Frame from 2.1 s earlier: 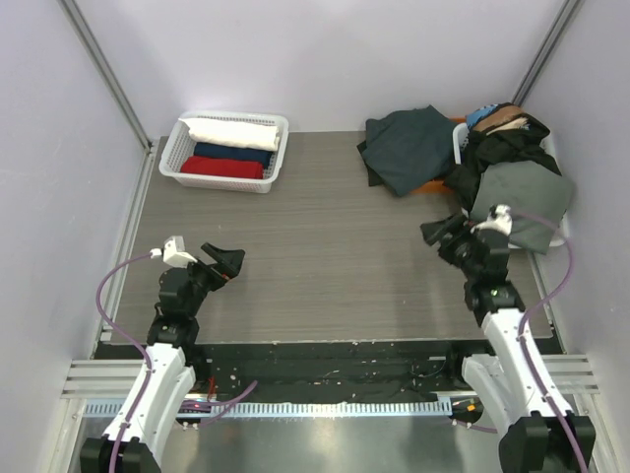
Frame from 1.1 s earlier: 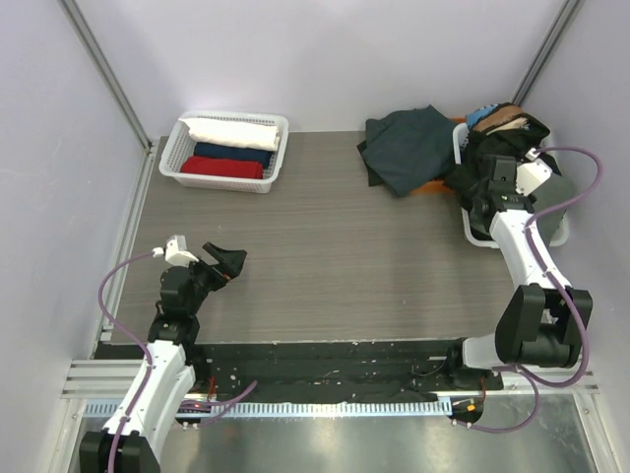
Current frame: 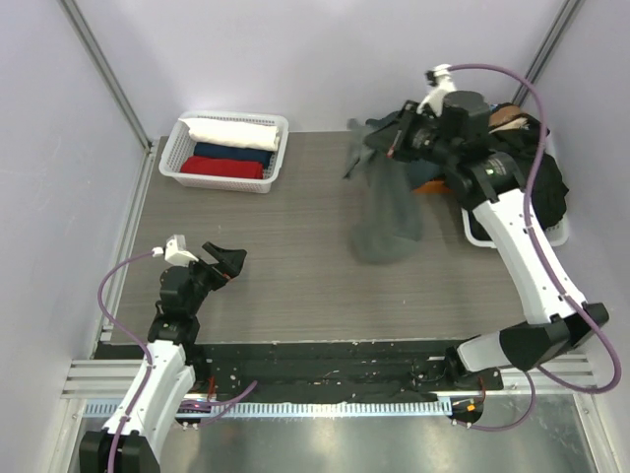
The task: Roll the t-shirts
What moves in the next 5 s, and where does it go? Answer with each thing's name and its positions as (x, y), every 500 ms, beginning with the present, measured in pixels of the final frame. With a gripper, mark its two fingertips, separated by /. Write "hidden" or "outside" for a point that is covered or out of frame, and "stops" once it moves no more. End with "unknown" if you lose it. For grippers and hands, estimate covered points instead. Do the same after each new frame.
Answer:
grey-green t-shirt: (385, 199) (331, 234) (298, 255) stops
white basket holding rolled shirts: (224, 152) (224, 152) (224, 152) (224, 152) (222, 151) (209, 150) (175, 154) stops
rolled white t-shirt: (232, 133) (232, 133) (232, 133) (232, 133) (230, 133) (218, 133) (183, 135) stops
rolled navy t-shirt: (232, 154) (232, 154) (232, 154) (232, 154) (230, 153) (218, 153) (183, 156) stops
rolled red t-shirt: (222, 168) (222, 168) (222, 168) (222, 168) (220, 168) (208, 168) (171, 169) stops
robot's left gripper: (223, 263)/(243, 250) (223, 263)/(243, 250) (225, 265)/(245, 250) (276, 199)/(302, 187) (314, 171)/(340, 163) (285, 160)/(310, 150) (260, 159)/(285, 146) (299, 195)/(328, 186) (267, 261)/(294, 254) (244, 259)/(273, 253) (245, 260)/(270, 254)
robot's right gripper: (372, 138)/(372, 138) (363, 183)/(391, 188) (369, 241)/(388, 244) (368, 228)/(387, 230) (379, 218)/(399, 219) (379, 220)/(398, 222) (378, 227)/(397, 228) (377, 232)/(397, 234) (360, 254)/(378, 254) (327, 257)/(344, 253) (344, 256)/(344, 256)

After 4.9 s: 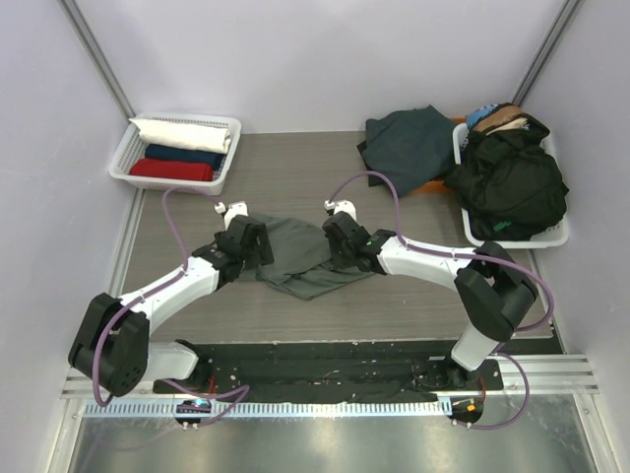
grey-green t-shirt: (298, 255) (303, 258) (303, 258) (291, 242) (298, 244) (295, 239) (271, 260) (302, 220) (295, 179) (316, 239) (323, 263)
robot's left gripper: (242, 259)/(268, 253) (253, 263)/(273, 259) (265, 253)/(266, 253) (250, 206)/(250, 206) (233, 203)/(234, 203) (195, 187)/(196, 187) (130, 211)/(130, 211) (215, 177)/(216, 177) (181, 165)/(182, 164) (163, 170)/(163, 170) (225, 171)/(250, 158)
robot's right gripper: (337, 258)/(341, 257) (353, 244)/(353, 244) (361, 256)/(361, 256) (375, 205)/(375, 205) (376, 201)/(376, 201) (407, 193)/(407, 193) (436, 204)/(436, 204) (402, 181)/(402, 181) (426, 155)/(426, 155) (446, 158)/(446, 158) (393, 153)/(415, 163)

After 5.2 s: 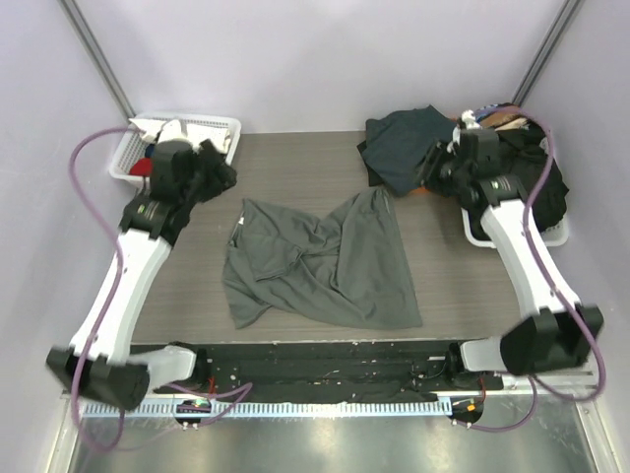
grey-green t-shirt: (322, 264) (322, 264) (322, 264) (322, 264) (322, 263) (319, 254) (318, 250) stops
robot's left gripper: (213, 182)/(235, 171) (211, 271)/(231, 260) (220, 290)/(234, 278) (225, 297)/(234, 289) (228, 296)/(233, 292) (228, 295)/(232, 291) (231, 298)/(241, 289) (247, 305)/(256, 298) (241, 307)/(255, 298) (240, 308)/(254, 299) (231, 311)/(247, 302)
robot's right gripper: (408, 176)/(421, 182) (395, 249)/(409, 253) (391, 265)/(404, 267) (395, 267)/(407, 269) (402, 265)/(402, 265) (394, 223)/(394, 223) (399, 209)/(399, 209) (398, 211)/(398, 211) stops

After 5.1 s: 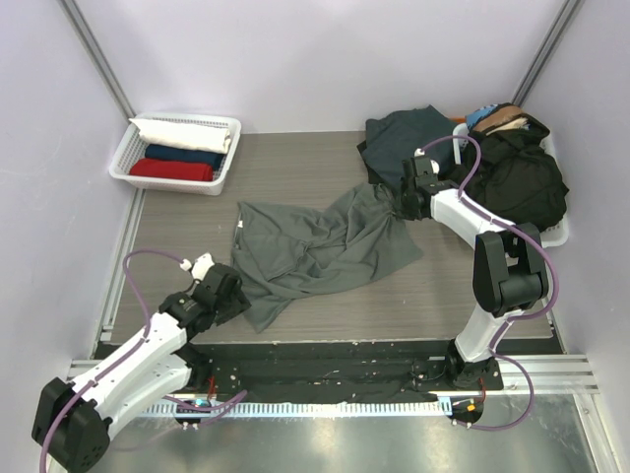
grey-green t-shirt: (319, 249) (319, 249) (319, 247) (316, 235) (309, 237) (306, 238) (304, 238) (312, 240) (322, 244) (324, 247) (325, 249)
robot's left gripper: (233, 311)/(248, 301) (244, 317)/(255, 310) (249, 304)/(249, 304) (238, 264)/(238, 264) (236, 243)/(236, 242) (234, 235)/(234, 235) (232, 235)/(233, 235) (227, 239)/(228, 238) (222, 261)/(222, 260) (230, 259)/(231, 259) (228, 245)/(229, 245)
robot's right gripper: (397, 214)/(397, 214) (397, 214)/(397, 214) (401, 209)/(401, 209) (398, 161)/(398, 161) (392, 196)/(404, 200) (387, 219)/(401, 225) (382, 217)/(390, 220) (395, 217)/(395, 217) (420, 246)/(420, 246) (410, 227)/(410, 227) (391, 204)/(409, 211)

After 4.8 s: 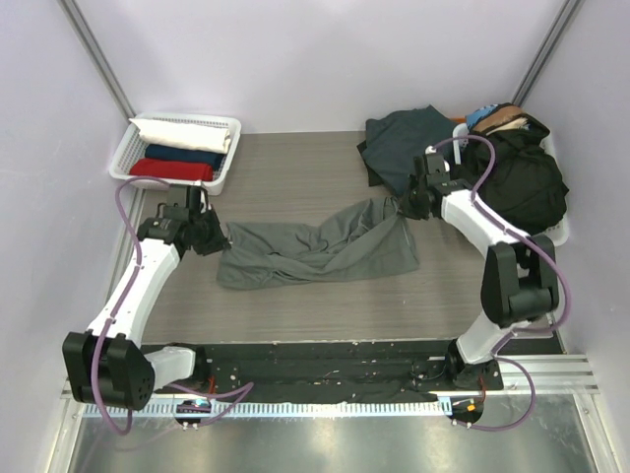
robot's right gripper: (400, 212)/(402, 213) (404, 222)/(412, 224) (401, 245)/(412, 248) (397, 249)/(410, 252) (395, 247)/(406, 249) (392, 242)/(403, 245) (395, 242)/(411, 245) (389, 248)/(405, 252) (394, 251)/(402, 253) (402, 247)/(402, 247) (412, 257)/(412, 257)

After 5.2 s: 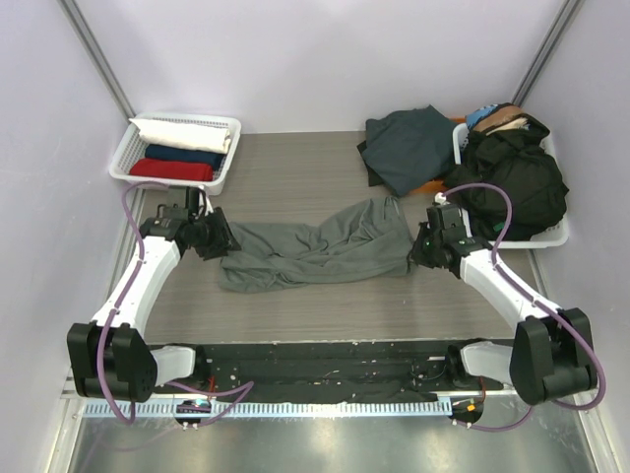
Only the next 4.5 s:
grey-green t-shirt: (322, 250) (322, 249) (322, 249) (322, 249) (322, 249) (316, 230) (298, 246) (301, 226) (310, 124) (325, 182)
robot's left gripper: (228, 253)/(240, 247) (219, 263)/(230, 258) (218, 263)/(229, 260) (221, 263)/(231, 259) (227, 262)/(227, 262) (210, 221)/(210, 221) (121, 207)/(122, 207) (196, 131)/(197, 130) (187, 43)/(188, 43) (231, 222)/(232, 221)
robot's right gripper: (411, 257)/(411, 257) (405, 242)/(405, 242) (403, 238)/(403, 238) (401, 239)/(401, 239) (402, 240)/(402, 240) (415, 198)/(415, 198) (470, 188)/(470, 188) (431, 155)/(431, 155) (470, 61)/(470, 61) (425, 230)/(425, 230)

